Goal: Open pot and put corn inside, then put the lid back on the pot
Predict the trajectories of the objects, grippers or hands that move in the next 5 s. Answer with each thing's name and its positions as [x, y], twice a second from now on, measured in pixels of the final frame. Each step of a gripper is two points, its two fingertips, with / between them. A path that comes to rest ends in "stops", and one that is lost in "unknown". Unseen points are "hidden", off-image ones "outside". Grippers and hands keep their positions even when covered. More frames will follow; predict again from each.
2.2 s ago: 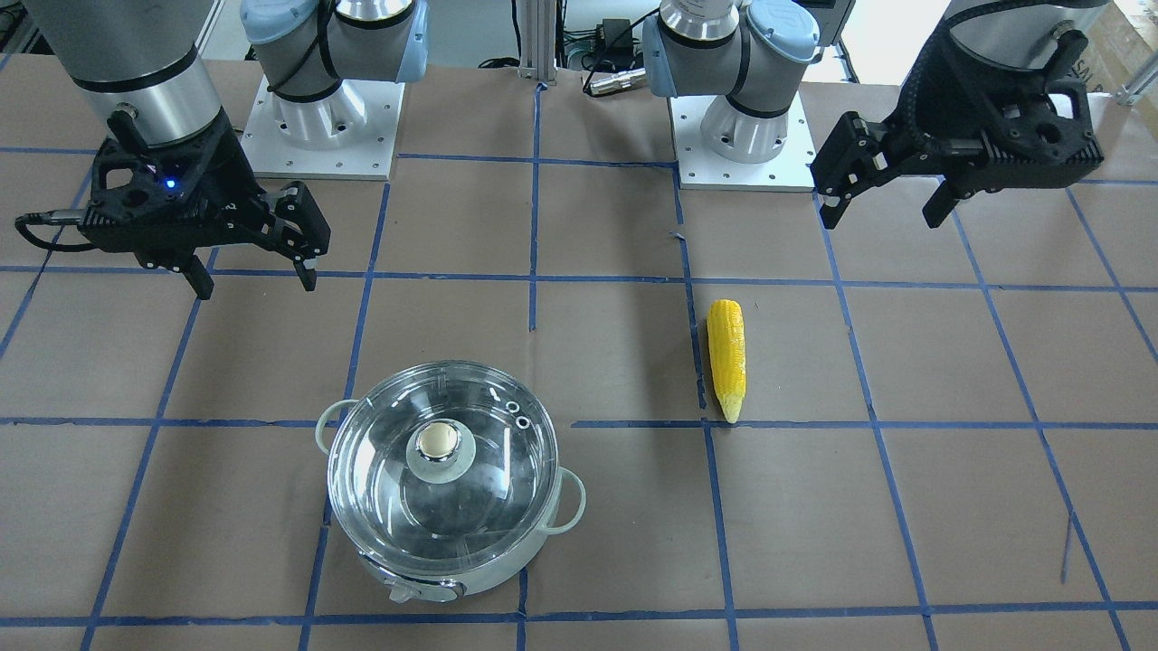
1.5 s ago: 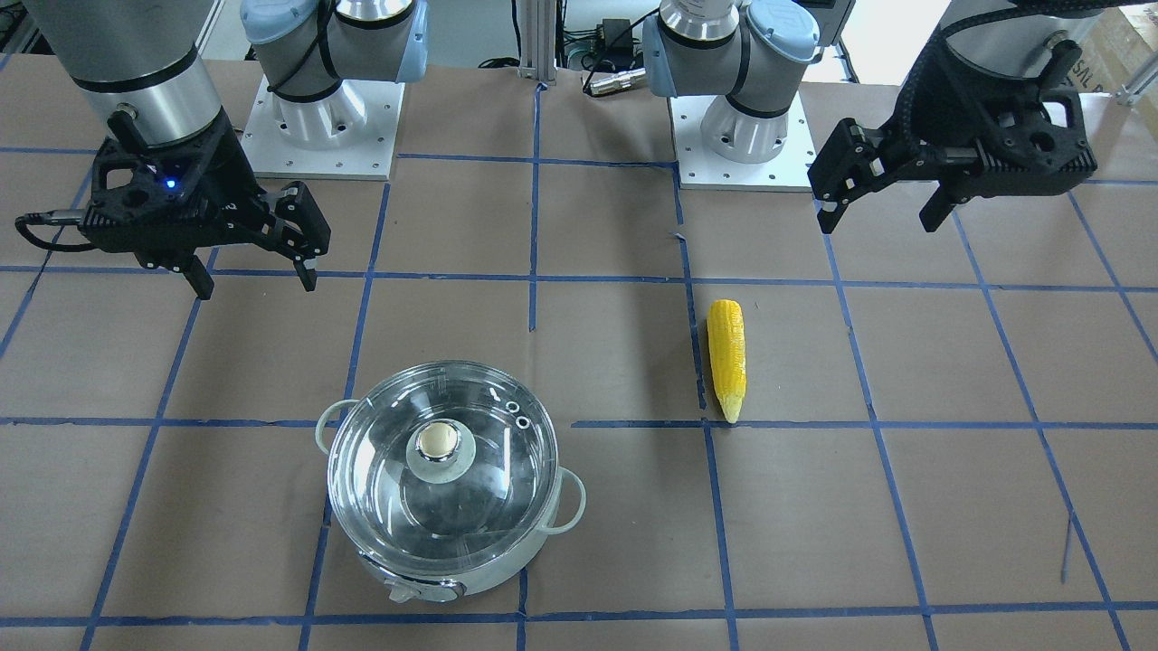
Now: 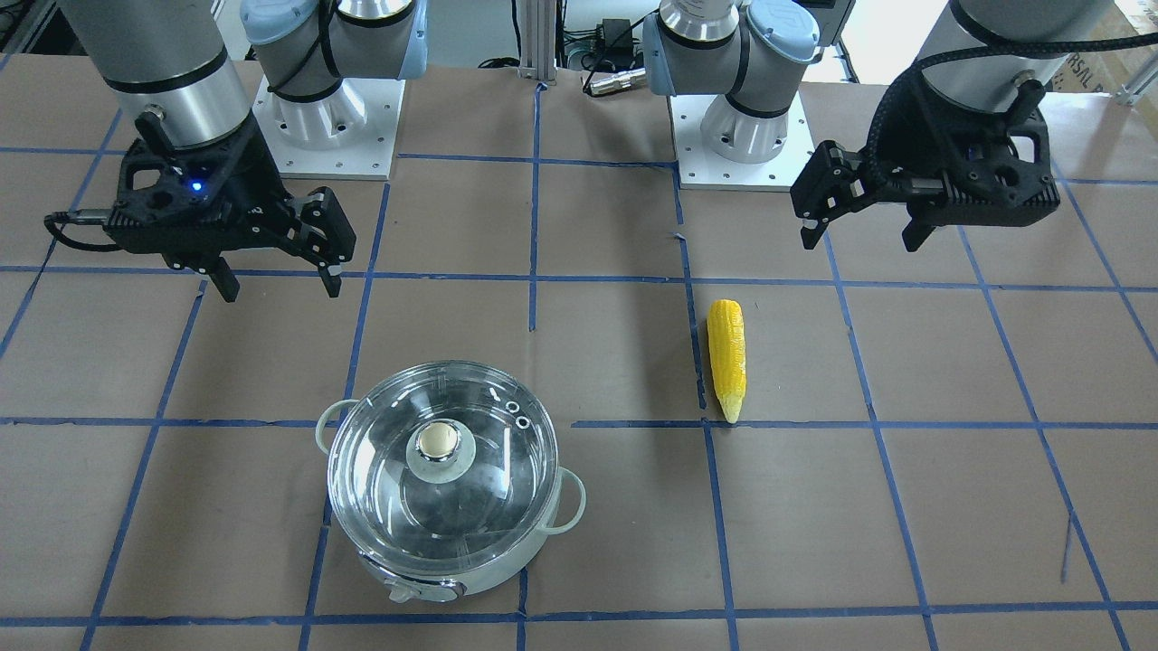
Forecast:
glass pot lid with knob: [441, 456] [441, 456] [441, 456] [441, 456] [441, 456] [441, 455] [430, 444] [415, 427] [379, 373] [342, 326] [301, 312]
robot's left gripper: [905, 243]/[811, 242] [905, 243]/[811, 242] [905, 243]/[811, 242] [905, 243]/[811, 242] [904, 244]/[810, 243] [896, 248]/[804, 247] [824, 262]/[738, 258] [781, 314]/[708, 310] [771, 335]/[708, 333] [755, 345]/[697, 343] [739, 349]/[706, 347]
robot's right gripper: [331, 295]/[237, 299] [418, 329]/[325, 336] [473, 393]/[383, 400] [482, 434]/[397, 440] [482, 447]/[401, 452] [470, 453]/[421, 456] [463, 447]/[417, 450] [437, 411]/[386, 414] [400, 349]/[343, 352] [365, 300]/[310, 300] [310, 282]/[254, 281]

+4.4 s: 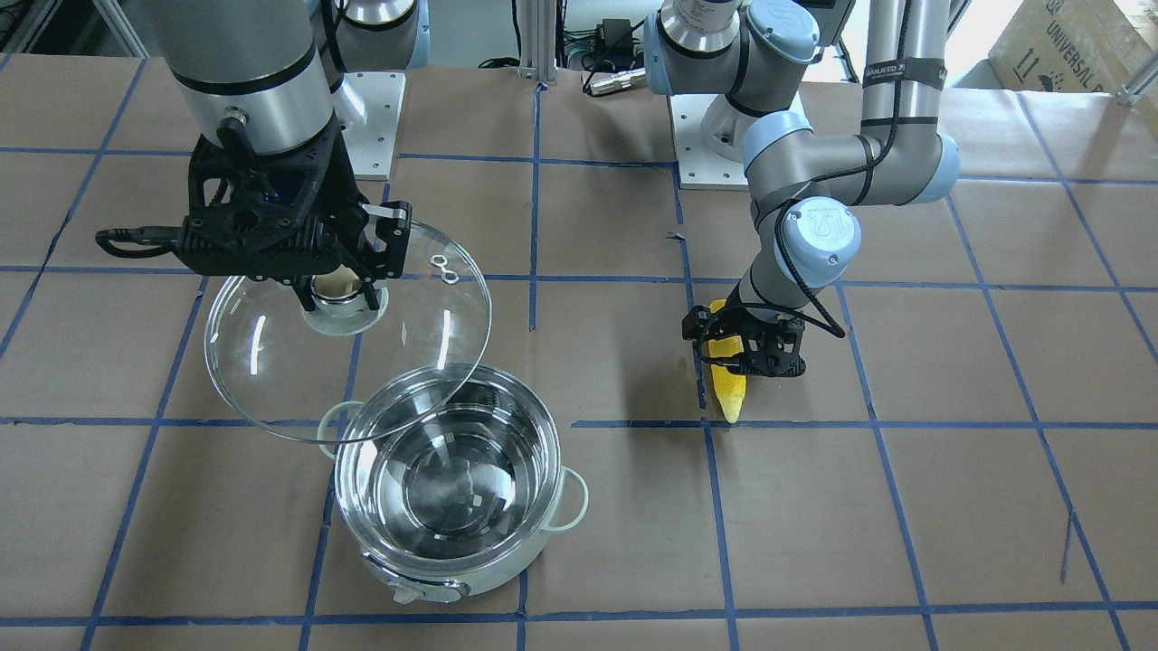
glass pot lid with knob: [349, 329] [309, 314] [269, 300] [230, 297] [220, 297] [221, 297] [222, 297] stops
yellow corn cob: [726, 358] [731, 366] [737, 374] [726, 401] [657, 427] [564, 452] [470, 476] stops
robot's left gripper: [757, 345]/[698, 343] [744, 347]/[701, 345] [740, 358]/[719, 356] [739, 385]/[720, 384] [642, 388]/[620, 386] [523, 416]/[500, 413] [480, 442]/[457, 440] [484, 461]/[460, 459] [515, 459]/[439, 452] [584, 427]/[496, 422] [779, 310]/[689, 302]
robot's right gripper: [373, 308]/[317, 309] [320, 285]/[264, 284] [290, 276]/[234, 274] [238, 279]/[182, 277] [236, 277]/[180, 275] [237, 277]/[182, 274] stops

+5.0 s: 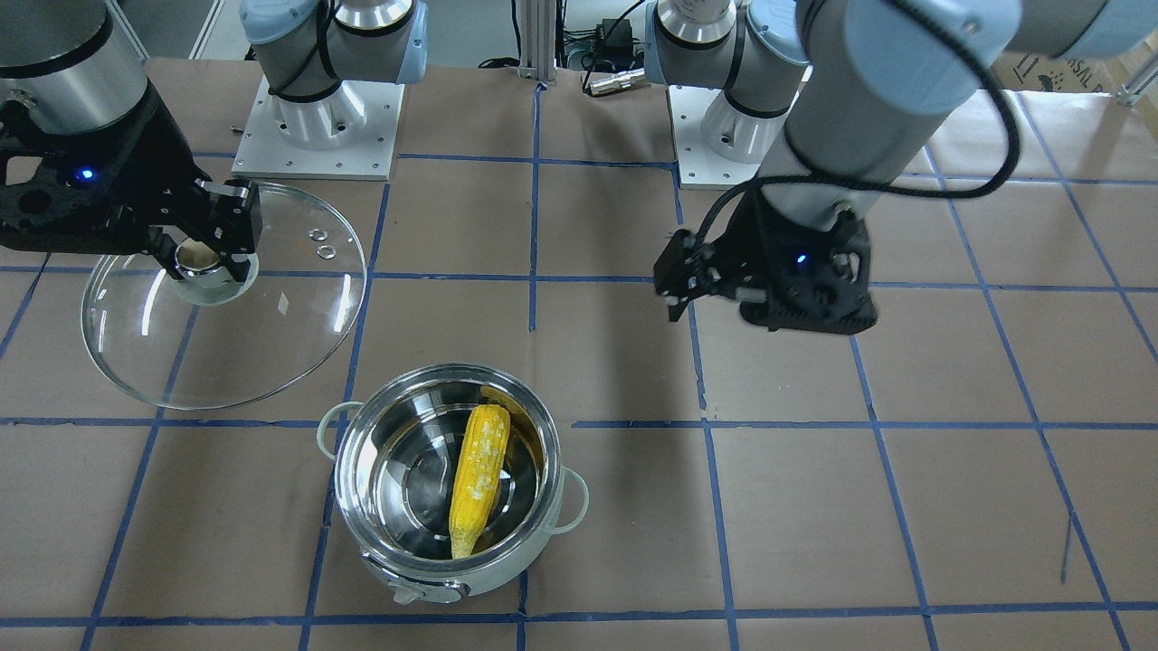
glass pot lid with knob: [224, 295] [296, 319] [364, 345] [392, 383] [420, 421] [447, 458] stops
robot's left gripper: [764, 325]/[675, 317] [877, 213]/[789, 211] [884, 206]/[795, 204] [869, 213]/[779, 212] [861, 211]/[774, 211] stops
robot's right gripper: [243, 277]/[188, 275] [336, 289]/[281, 292] [415, 356]/[362, 360] [449, 436]/[400, 439] [457, 460]/[410, 463] [470, 457]/[424, 461] stops

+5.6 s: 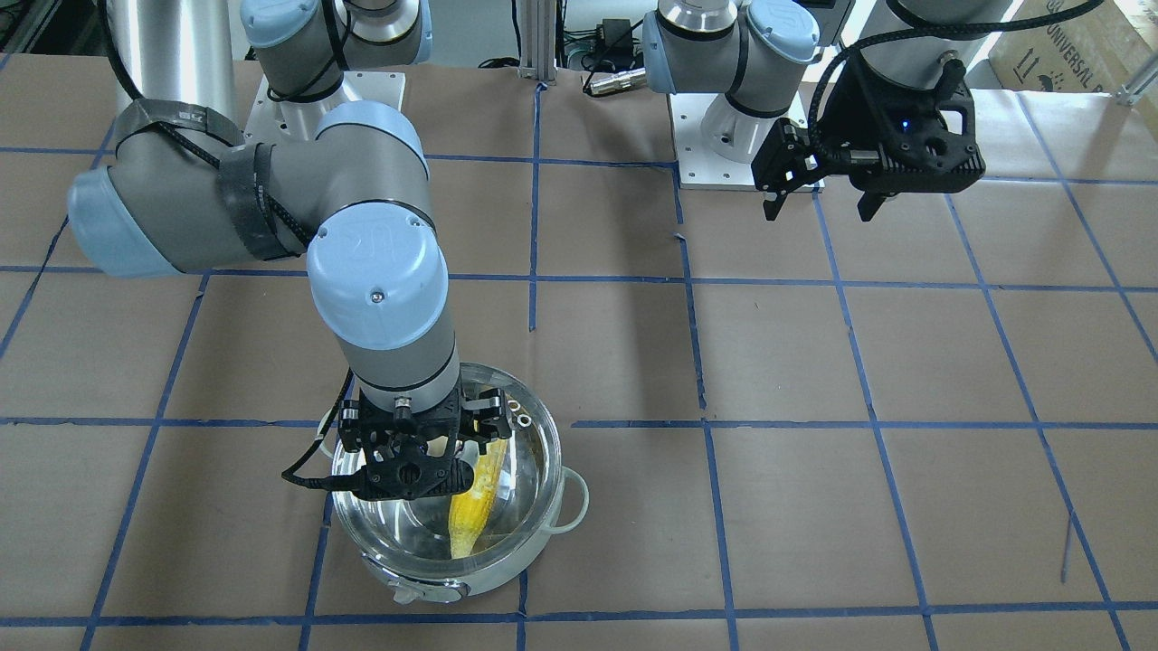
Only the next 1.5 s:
robot's right gripper: [475, 447]/[389, 453] [430, 400]/[334, 404] [319, 295]/[212, 292] [270, 255]/[165, 251]

